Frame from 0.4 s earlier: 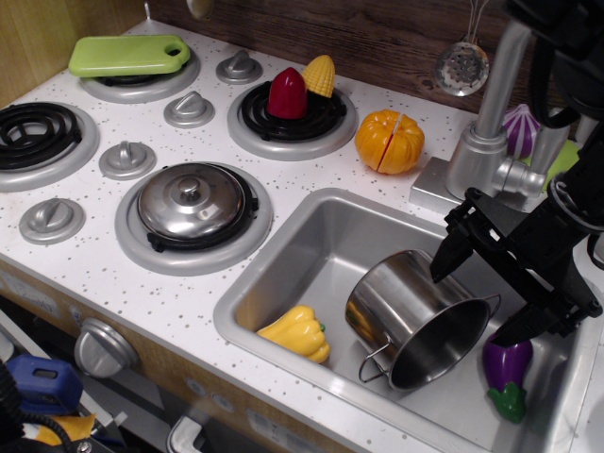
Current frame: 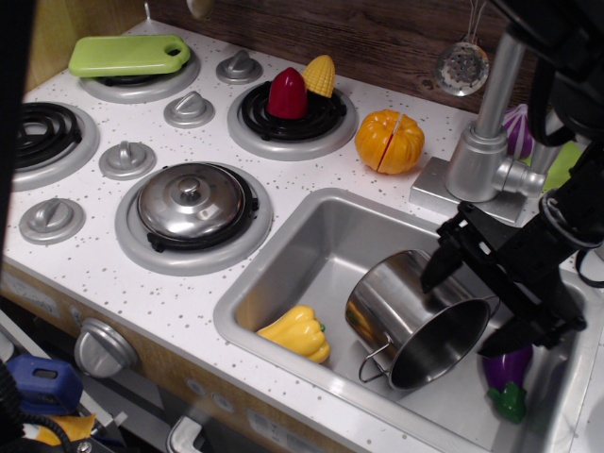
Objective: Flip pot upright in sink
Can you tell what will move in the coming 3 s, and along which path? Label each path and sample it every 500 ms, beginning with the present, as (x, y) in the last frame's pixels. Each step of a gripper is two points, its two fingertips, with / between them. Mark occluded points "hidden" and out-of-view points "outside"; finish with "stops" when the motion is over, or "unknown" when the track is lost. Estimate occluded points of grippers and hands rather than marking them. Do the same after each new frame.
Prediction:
stainless steel pot: (418, 320) (414, 322) (409, 323) (400, 317) (414, 324) (450, 349) (445, 346)
black robot gripper: (425, 290)/(481, 354) (410, 285)/(454, 350) (396, 280)/(426, 345) (375, 268)/(401, 310) (372, 277)/(398, 301) (388, 309)/(416, 319) (380, 312)/(406, 320)

